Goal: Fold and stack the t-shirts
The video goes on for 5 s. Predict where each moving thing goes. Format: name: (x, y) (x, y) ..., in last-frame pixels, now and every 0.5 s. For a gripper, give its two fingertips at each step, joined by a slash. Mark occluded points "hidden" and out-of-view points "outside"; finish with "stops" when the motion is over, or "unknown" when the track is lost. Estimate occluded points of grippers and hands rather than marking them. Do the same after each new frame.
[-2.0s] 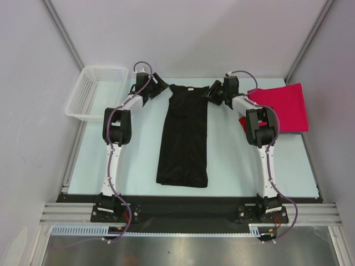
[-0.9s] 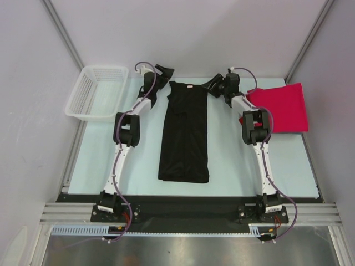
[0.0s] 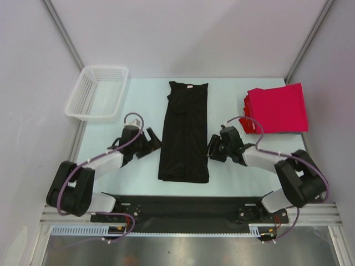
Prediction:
black t-shirt: (185, 134) (185, 134) (185, 135) (185, 135) (185, 136) (185, 138) (186, 138) (186, 139) (186, 129) (186, 123) (186, 120)
robot's left gripper: (150, 151)/(163, 144) (149, 168)/(160, 164) (154, 170)/(162, 167) (157, 172)/(161, 170) (159, 174)/(159, 174) (161, 179)/(161, 179) (160, 183)/(164, 181) (163, 184)/(163, 184) (167, 159)/(167, 159) (167, 137)/(167, 137) (167, 125)/(167, 125)
robot's right gripper: (203, 153)/(211, 156) (204, 176)/(208, 177) (198, 182)/(207, 184) (207, 179)/(214, 182) (201, 179)/(206, 181) (208, 182)/(208, 182) (209, 183)/(209, 183) (207, 182)/(207, 182) (207, 154)/(207, 154) (206, 133)/(206, 133) (205, 121)/(205, 121)

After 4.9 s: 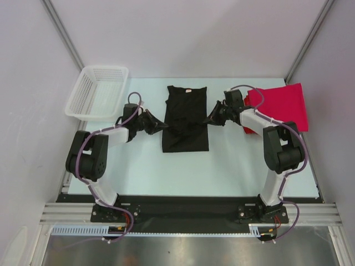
black t-shirt: (186, 120) (186, 119) (186, 118) (186, 118) (186, 118) (186, 118) (186, 118) (186, 121) (186, 131) (187, 135) (186, 129)
robot's left gripper: (167, 126)/(167, 126) (167, 119)/(167, 119) (159, 126)/(167, 117) (158, 147)/(168, 140) (162, 145)/(169, 140) (163, 144)/(168, 141) (162, 146)/(166, 143) (165, 149)/(165, 149) (161, 154)/(161, 154) (162, 150)/(162, 150) (162, 124)/(162, 124)
robot's right gripper: (205, 122)/(205, 122) (206, 118)/(206, 118) (207, 119)/(217, 126) (205, 142)/(212, 145) (205, 144)/(208, 146) (206, 145)/(207, 145) (206, 145)/(206, 145) (207, 145)/(207, 145) (210, 155)/(210, 155) (213, 147)/(213, 147) (213, 122)/(213, 122)

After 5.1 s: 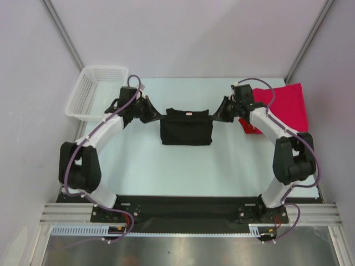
black t-shirt: (186, 128) (186, 123) (186, 124) (186, 124) (187, 126) (203, 121) (234, 111) (274, 111) (278, 111) (279, 108) (278, 108)
robot's left gripper: (162, 117)/(162, 117) (160, 109)/(169, 102) (159, 115)/(168, 109) (164, 114)/(172, 110) (171, 112)/(171, 112) (172, 107)/(172, 107) (209, 96)/(209, 96) (257, 99)/(257, 99) (267, 98)/(267, 98) (255, 93)/(257, 92) (221, 86)/(235, 82)
robot's right gripper: (212, 118)/(212, 118) (206, 102)/(218, 110) (205, 109)/(213, 112) (203, 111)/(208, 113) (204, 111)/(204, 111) (207, 103)/(207, 103) (261, 89)/(261, 89) (305, 94)/(305, 94) (312, 94)/(312, 94) (302, 88)/(304, 91) (302, 80)/(313, 93)

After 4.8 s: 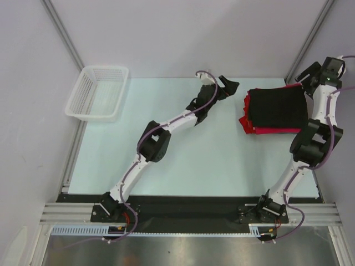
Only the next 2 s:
robot's left gripper: (227, 88)/(239, 83) (205, 85)/(221, 83) (164, 118)/(180, 117) (144, 151)/(161, 152) (142, 156)/(159, 158)
robot's right gripper: (298, 80)/(308, 92) (298, 82)/(310, 94) (231, 105)/(245, 107) (219, 150)/(233, 148) (223, 152)/(238, 152)

